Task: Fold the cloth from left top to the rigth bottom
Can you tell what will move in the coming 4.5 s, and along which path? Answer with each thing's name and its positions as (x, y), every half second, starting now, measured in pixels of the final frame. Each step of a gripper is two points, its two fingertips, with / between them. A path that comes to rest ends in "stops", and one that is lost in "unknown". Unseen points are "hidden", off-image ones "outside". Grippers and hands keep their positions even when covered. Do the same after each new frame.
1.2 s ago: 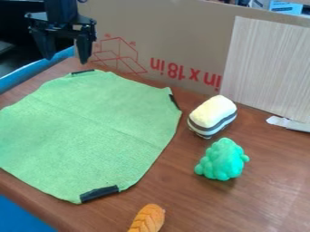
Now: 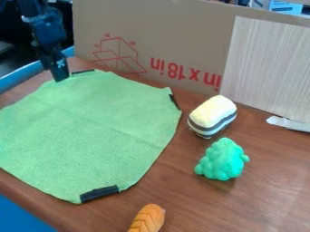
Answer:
green cloth: (85, 129) (85, 129) (85, 129) (85, 129) (85, 129) (84, 129) (84, 128) (84, 129) (83, 135) (84, 144)
black robot gripper: (46, 69)/(62, 80) (59, 60)/(75, 72) (63, 57)/(78, 69) (64, 62)/(79, 74) (66, 67)/(79, 79) (70, 73)/(78, 79) (73, 77)/(76, 79) (70, 79)/(74, 81) (65, 102)/(68, 104) (69, 144)/(72, 148)

